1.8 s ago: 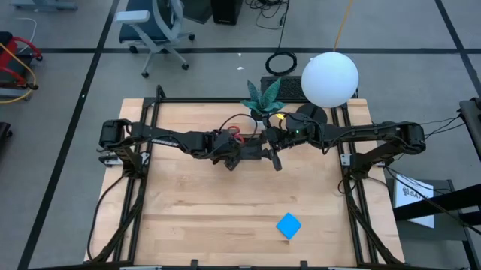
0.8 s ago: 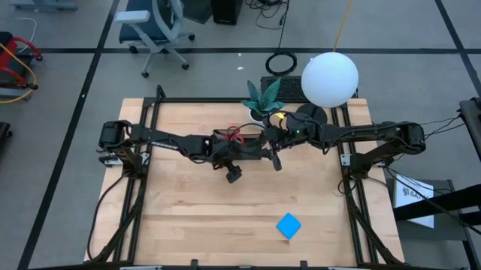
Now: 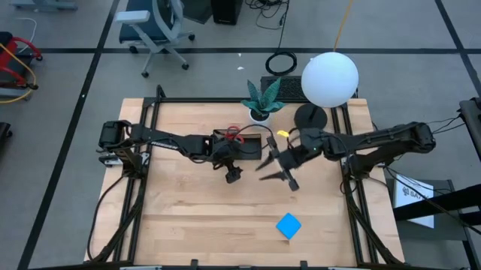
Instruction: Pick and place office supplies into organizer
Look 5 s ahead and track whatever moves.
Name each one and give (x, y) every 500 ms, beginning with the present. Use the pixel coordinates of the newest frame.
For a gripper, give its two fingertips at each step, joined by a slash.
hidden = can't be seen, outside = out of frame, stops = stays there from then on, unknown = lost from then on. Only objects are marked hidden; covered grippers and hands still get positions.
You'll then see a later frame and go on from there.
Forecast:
blue sticky note pad: (289, 226) (289, 226) (289, 226) (289, 226) (289, 226) (289, 226) (289, 226) (288, 226) (287, 229) (283, 228) (276, 225)
robot's left gripper: (237, 156)/(241, 170) (238, 158)/(243, 173) (251, 171)/(250, 189) (250, 171)/(249, 189) (239, 152)/(241, 171) (222, 135)/(227, 154) (207, 115)/(216, 133) (204, 116)/(212, 133) stops
robot's right gripper: (259, 178)/(255, 170) (267, 201)/(262, 193) (265, 191)/(261, 183) (275, 196)/(271, 188) (282, 203)/(279, 195) (288, 206)/(288, 201) (293, 215)/(295, 212) (297, 215)/(299, 212) (290, 224)/(292, 221) (291, 226)/(292, 225) (283, 225)/(283, 225)

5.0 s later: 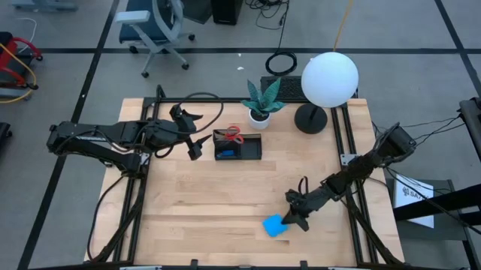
blue sticky note pad: (275, 225) (258, 194) (249, 166) (245, 157) (242, 149) (246, 143) (252, 138) (252, 140) (251, 144) stops
robot's right gripper: (282, 224)/(282, 224) (264, 197)/(264, 197) (256, 160)/(256, 160) (257, 148)/(257, 148) (248, 148)/(248, 148) (249, 142)/(249, 142) (257, 139)/(257, 139) (255, 140)/(255, 140) (254, 142)/(255, 140) (251, 131)/(254, 126) (249, 136)/(251, 132)

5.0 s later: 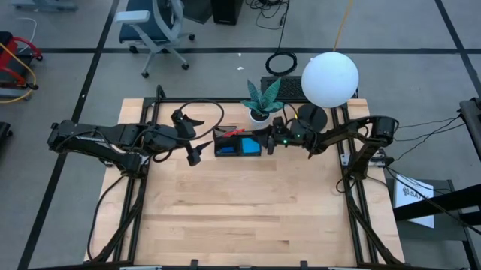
robot's left gripper: (205, 122)/(212, 141) (206, 124)/(213, 143) (221, 135)/(224, 155) (218, 133)/(223, 152) (211, 133)/(214, 153) (198, 131)/(201, 152) (182, 128)/(184, 149) (172, 126)/(174, 146) (164, 125)/(165, 144) (159, 125)/(160, 145) (159, 130)/(156, 151)
robot's right gripper: (249, 136)/(251, 132) (249, 134)/(250, 129) (250, 145)/(249, 138) (254, 148)/(254, 140) (266, 152)/(265, 142) (289, 152)/(286, 142) (320, 150)/(315, 139) (338, 154)/(332, 142) (353, 155)/(347, 142) (356, 158)/(350, 145) (360, 153)/(355, 141)

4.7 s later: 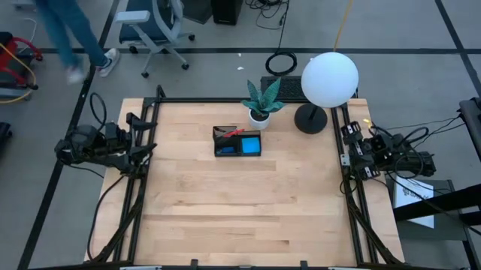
robot's left gripper: (159, 125)/(159, 144) (160, 130)/(156, 151) (165, 134)/(161, 154) (170, 138)/(167, 158) (182, 146)/(180, 165) (188, 150)/(187, 169) stops
robot's right gripper: (351, 153)/(345, 141) (365, 153)/(360, 140) (363, 153)/(357, 141) (353, 155)/(348, 143) (319, 165)/(315, 154) (306, 173)/(303, 163) stops

